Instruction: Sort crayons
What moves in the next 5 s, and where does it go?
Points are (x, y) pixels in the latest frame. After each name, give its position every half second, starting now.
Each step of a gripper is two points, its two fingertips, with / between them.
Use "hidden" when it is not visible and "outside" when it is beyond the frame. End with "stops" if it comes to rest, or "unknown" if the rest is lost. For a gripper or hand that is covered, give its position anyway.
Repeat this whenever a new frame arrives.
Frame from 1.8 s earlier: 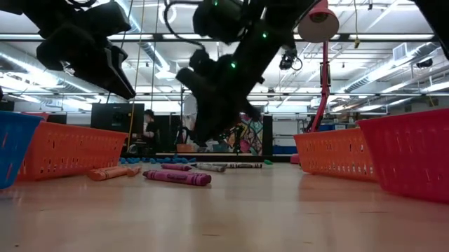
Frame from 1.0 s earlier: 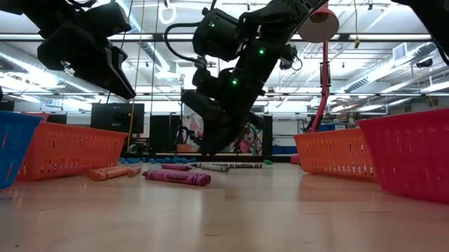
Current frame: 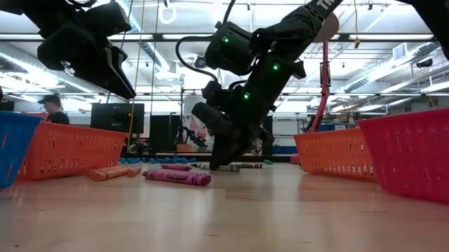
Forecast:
black crayon with gray wrapper: (220, 167) (223, 152) (226, 136) (234, 106) (251, 88) (280, 85) (319, 74) (406, 62) (436, 69) (431, 71) hidden
robot's right gripper: (215, 174)/(218, 175) (218, 167)/(219, 167) (222, 134)/(224, 135) (228, 105)/(229, 106) (244, 88)/(245, 89) (274, 86)/(274, 88) (313, 77)/(314, 79) (412, 60)/(411, 63) outside outside outside

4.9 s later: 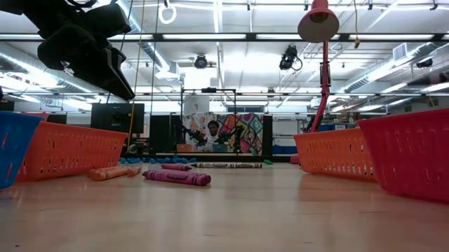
red plastic basket: (412, 155) (412, 155) (419, 155) (429, 155) stops
robot's left gripper: (133, 97)/(130, 97) (133, 98)/(129, 98) (132, 98)/(129, 98) (132, 98)/(129, 98) (132, 98)/(129, 98) (140, 93)/(136, 91) (164, 114)/(162, 114) (178, 141)/(174, 143) (182, 158)/(177, 161) (178, 168)/(172, 171) (177, 168)/(171, 172)
robot's right gripper: outside outside outside outside outside (345, 60)/(348, 62) (258, 79)/(264, 79) (239, 65)/(245, 66) (237, 80)/(243, 84) (234, 79)/(240, 83) (234, 79)/(239, 83)

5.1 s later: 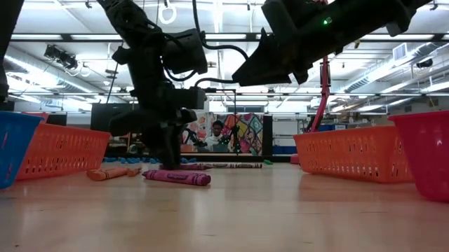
purple crayon: (185, 167) (185, 167) (180, 154) (169, 113) (156, 74) (139, 43) (119, 21) (88, 34) (75, 59) (62, 84) hidden
robot's left gripper: (176, 169)/(171, 172) (173, 170)/(172, 171) (171, 155)/(169, 156) (167, 115)/(166, 115) (147, 78)/(145, 77) (129, 48)/(127, 46) (115, 24)/(114, 21) (78, 37)/(77, 34) (65, 42)/(66, 39) (53, 79)/(54, 78) (33, 114)/(36, 114)
robot's right gripper: (234, 79)/(239, 83) (233, 78)/(239, 83) (234, 80)/(240, 84) (235, 80)/(240, 84) (234, 80)/(240, 85) (234, 80)/(239, 84) (234, 80)/(239, 84) (234, 80)/(239, 84) (233, 79)/(239, 84) (234, 75)/(238, 82) (251, 55)/(254, 66)

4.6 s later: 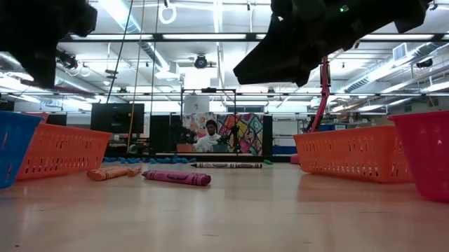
purple crayon: (176, 178) (176, 178) (176, 178) (176, 178) (176, 178) (176, 178) (176, 178) (176, 178) (176, 178) (174, 178) (161, 180)
purple crayon: (177, 175) (177, 175) (177, 175) (177, 175) (177, 175) (177, 175) (177, 175) (177, 175) (177, 175) (178, 175) (186, 174)
robot's left gripper: (48, 88)/(50, 87) (35, 120)/(38, 120) (17, 143)/(21, 144) (11, 144)/(24, 146) (87, 98)/(102, 94) (147, 115)/(164, 109) (203, 88)/(211, 82) (195, 144)/(193, 144) (192, 153)/(184, 155) (191, 161)/(183, 164) (191, 173)/(183, 178)
robot's right gripper: (235, 73)/(239, 80) (259, 56)/(261, 66) (281, 48)/(278, 59) (280, 52)/(274, 60) (275, 77)/(269, 79) (306, 112)/(294, 109) (300, 128)/(289, 123) (257, 110)/(252, 108) (249, 110)/(245, 108) (247, 107)/(243, 105) (247, 105)/(243, 104)

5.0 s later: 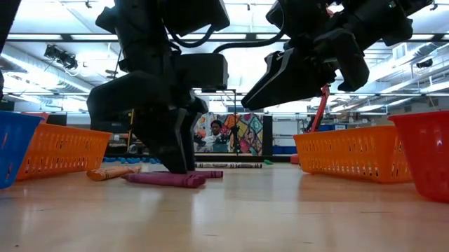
purple crayon: (161, 180) (127, 186) (93, 192) (77, 195) (71, 196) (72, 196) (76, 195) (80, 195) stops
purple crayon: (186, 174) (182, 165) (179, 156) (142, 136) (83, 109) hidden hidden hidden hidden hidden hidden
robot's left gripper: (191, 173)/(183, 178) (184, 177)/(181, 178) (180, 174)/(179, 175) (153, 103)/(151, 103) (52, 94)/(47, 93) (55, 104)/(50, 104) (50, 131)/(38, 131) (47, 152)/(34, 153) (104, 106)/(94, 108) (151, 129)/(141, 129) (139, 143)/(105, 139)
robot's right gripper: (247, 105)/(243, 104) (247, 105)/(243, 104) (250, 110)/(246, 108) (252, 115)/(247, 112) (252, 116)/(247, 114) (252, 116)/(248, 114) (252, 116)/(248, 114) (252, 115)/(247, 113) (252, 115)/(247, 113) (263, 119)/(258, 116) (263, 119)/(258, 116)

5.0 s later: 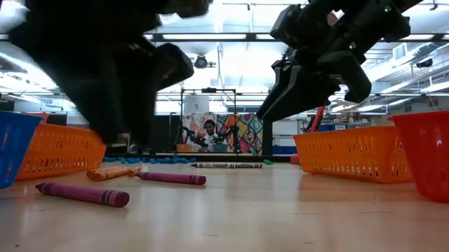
purple crayon: (82, 195) (82, 195) (82, 195) (69, 196) (78, 157) (102, 93) (84, 80) (56, 86) (33, 110) hidden hidden
robot's left gripper: (139, 143)/(105, 139) (106, 147)/(65, 149) (88, 193)/(46, 204) (59, 200)/(55, 201) (114, 152)/(109, 154) (126, 81)/(122, 82) (84, 73)/(78, 74) (61, 83)/(55, 84) (37, 129)/(30, 130) (34, 151)/(25, 153) (47, 139)/(19, 145)
robot's right gripper: (263, 119)/(258, 116) (260, 116)/(256, 113) (259, 114)/(254, 112) (259, 114)/(254, 112) (259, 114)/(255, 112) (260, 114)/(255, 112) (261, 113)/(256, 112) (268, 110)/(260, 109) stops

